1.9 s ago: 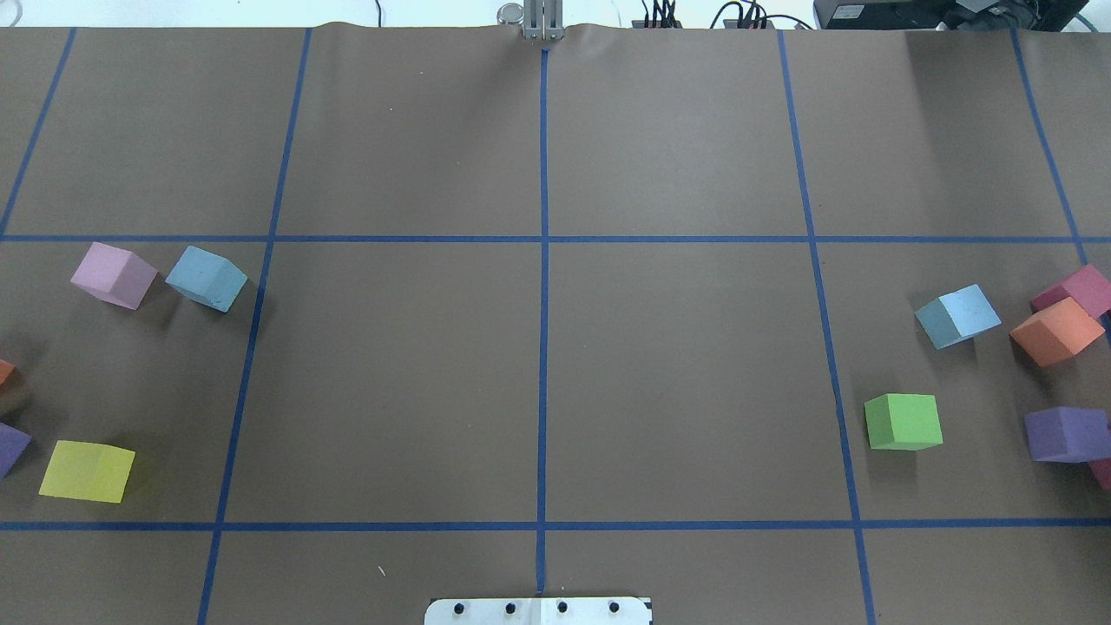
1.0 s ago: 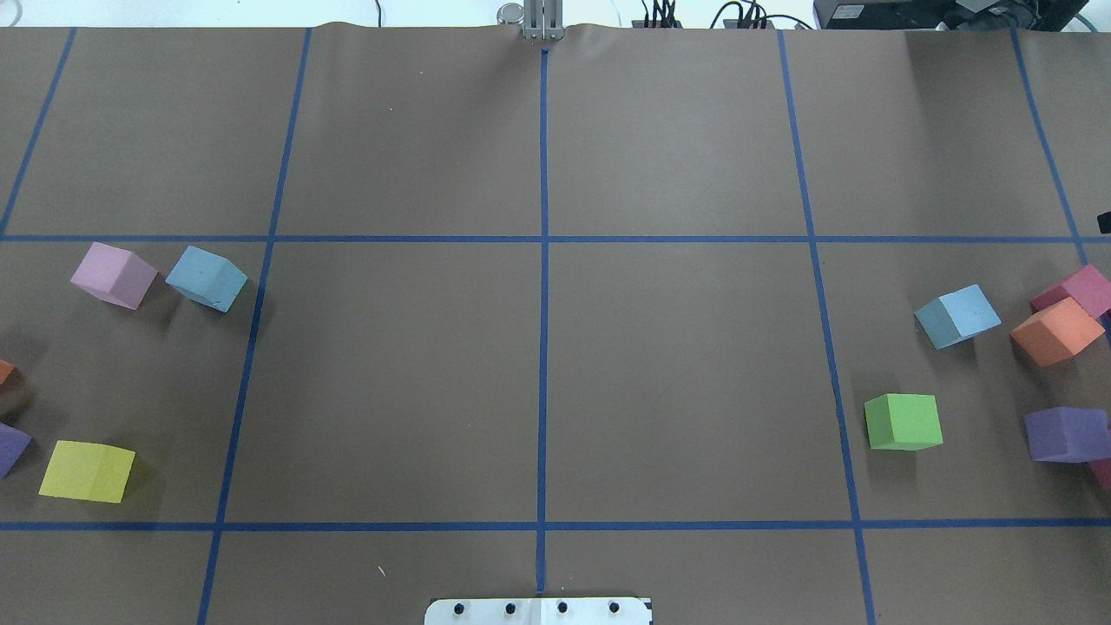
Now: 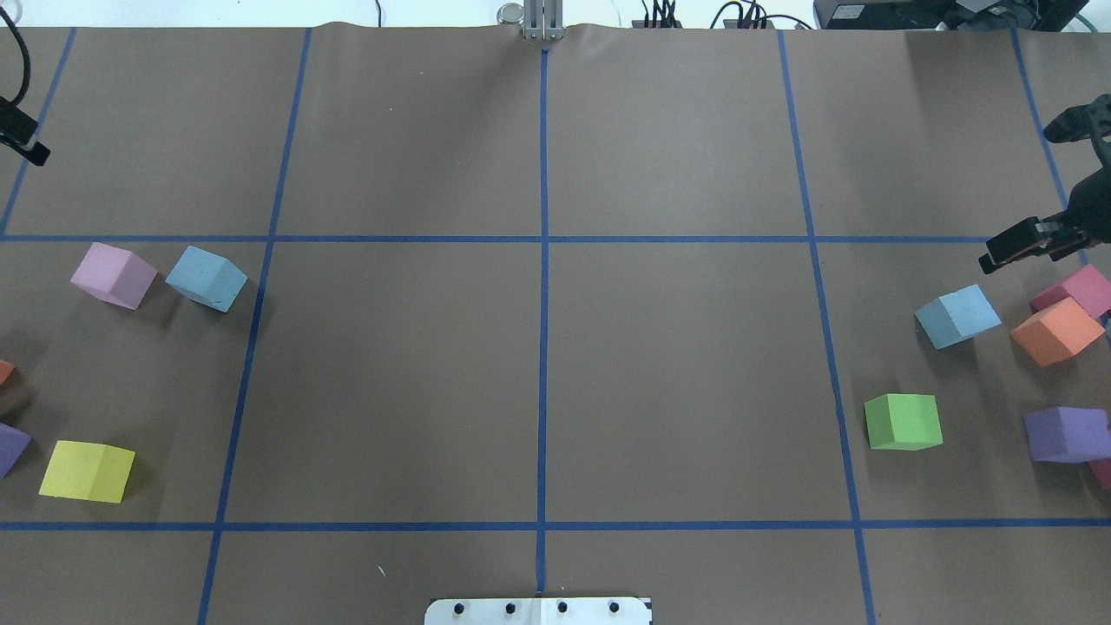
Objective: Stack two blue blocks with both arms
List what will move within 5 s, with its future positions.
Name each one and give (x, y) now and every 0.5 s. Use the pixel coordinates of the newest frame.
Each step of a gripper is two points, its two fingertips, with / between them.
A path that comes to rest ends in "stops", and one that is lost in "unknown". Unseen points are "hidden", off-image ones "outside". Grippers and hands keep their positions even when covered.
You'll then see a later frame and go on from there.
light blue block: (958, 316) (958, 316) (958, 316) (958, 316) (958, 316) (958, 316) (958, 316) (952, 314) (933, 306) (883, 291) (779, 281)
robot's left gripper: outside/(41, 160) (55, 186)/(120, 193) (115, 215)/(177, 220) (153, 230)/(214, 237) (155, 234)/(216, 241) (156, 238)/(216, 245) (157, 241)/(217, 248) (157, 241)/(218, 248) (157, 245)/(216, 254) (177, 263)/(236, 271) (186, 270)/(238, 278)
robot's right gripper: (986, 266)/(1049, 254) (967, 283)/(1031, 269) (952, 285)/(1013, 269) (945, 287)/(1006, 272) (937, 291)/(997, 277) (934, 302)/(991, 287) (934, 312)/(986, 297) (932, 311)/(972, 299) (924, 306)/(957, 295) (867, 283)/(904, 275) (754, 269)/(794, 266)

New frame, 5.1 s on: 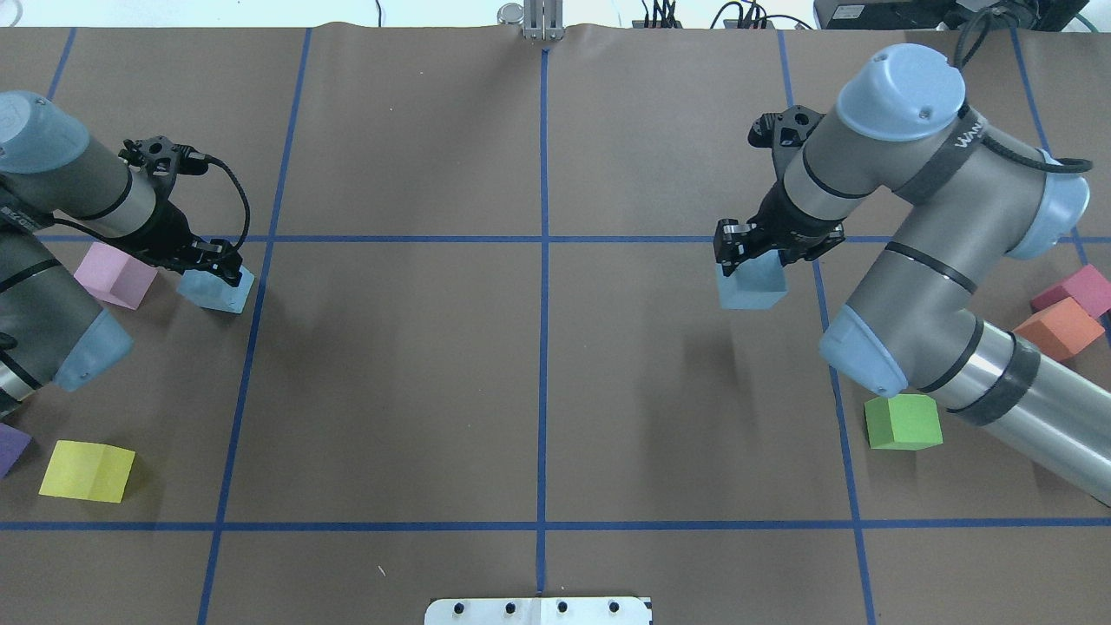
light blue block: (215, 283) (225, 277) (244, 260) (269, 242) (319, 241) (370, 241) (424, 244) (484, 259) (512, 288) (526, 299) (540, 309)
light blue block: (750, 279) (653, 304) (575, 318) (555, 323) (551, 325) stops
robot's left gripper: (193, 271)/(237, 278) (202, 268)/(241, 273) (225, 249)/(266, 250) (249, 233)/(292, 232) (271, 224)/(314, 220) (319, 223)/(363, 216) (400, 235)/(444, 230) (461, 250)/(505, 244) (490, 280)/(533, 274) (511, 291)/(553, 287) (513, 302)/(560, 299)
robot's right gripper: (729, 269)/(770, 268) (629, 294)/(672, 297) (557, 302)/(600, 306) (536, 307)/(576, 310) (526, 315)/(569, 317) (528, 277)/(592, 281) (575, 230)/(640, 234) (611, 209)/(674, 210) stops

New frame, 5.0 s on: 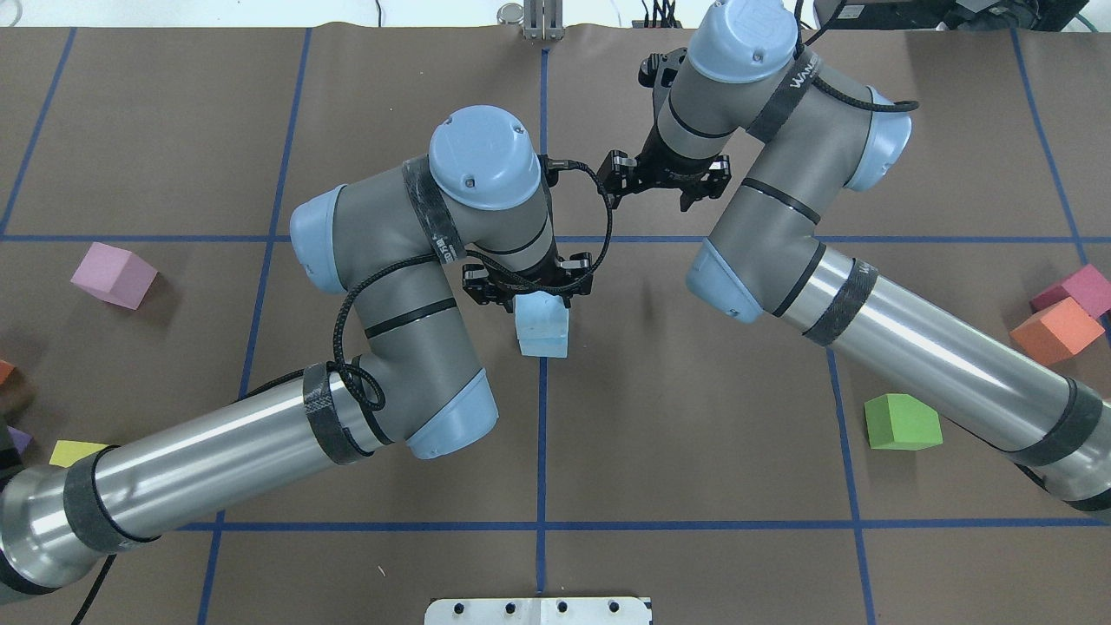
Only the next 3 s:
robot's left gripper: (513, 302)/(560, 299) (505, 298)/(573, 293) (446, 244)/(516, 244) (264, 152)/(332, 162) (39, 104)/(107, 124) outside outside
robot's right gripper: (617, 203)/(680, 205) (616, 201)/(680, 203) (679, 165)/(744, 164) (811, 173)/(881, 172) (964, 183)/(1036, 184) (1108, 218)/outside outside

